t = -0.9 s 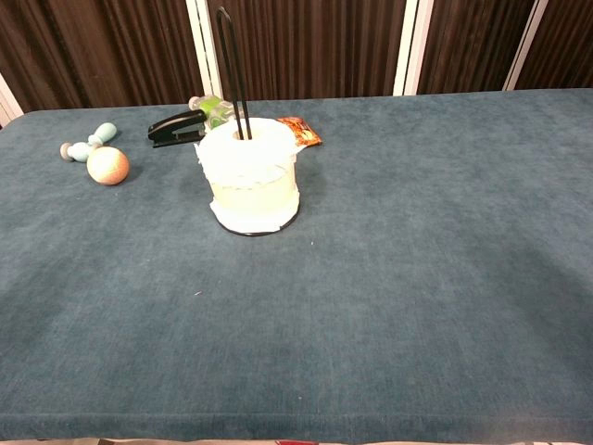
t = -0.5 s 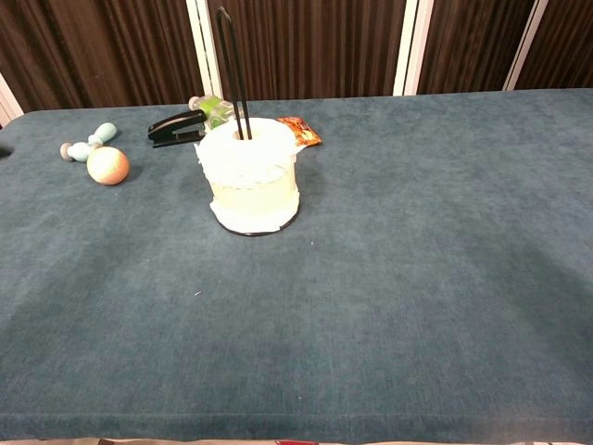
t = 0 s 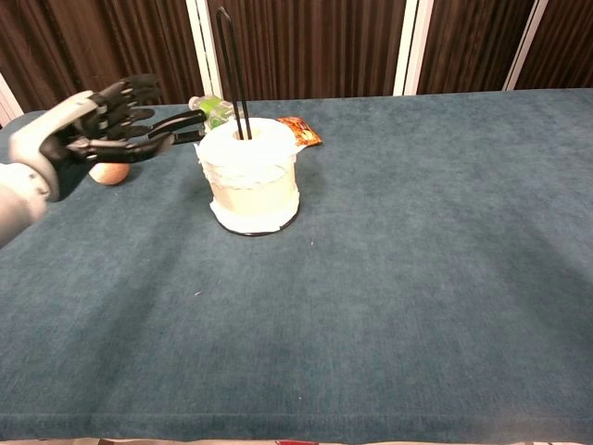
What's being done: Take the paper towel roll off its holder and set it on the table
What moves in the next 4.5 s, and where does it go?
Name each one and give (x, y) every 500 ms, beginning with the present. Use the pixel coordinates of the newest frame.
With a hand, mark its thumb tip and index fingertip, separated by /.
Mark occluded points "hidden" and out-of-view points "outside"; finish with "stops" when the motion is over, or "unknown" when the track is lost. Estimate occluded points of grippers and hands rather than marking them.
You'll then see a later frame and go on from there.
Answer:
white paper towel roll: (250, 174) (250, 174) (259, 170) (263, 162) (264, 82) hidden (137, 30) (160, 169) (157, 184) (157, 184)
black wire paper towel holder: (247, 152) (247, 152) (254, 147) (257, 144) (269, 144) (277, 145) stops
five-fingered robot hand: (172, 138)/(156, 80) (223, 177)/(203, 122) (248, 170)/(223, 118) (257, 156)/(234, 113) (250, 57)/(227, 42) outside outside (157, 171)/(140, 115) (145, 169)/(129, 103) outside

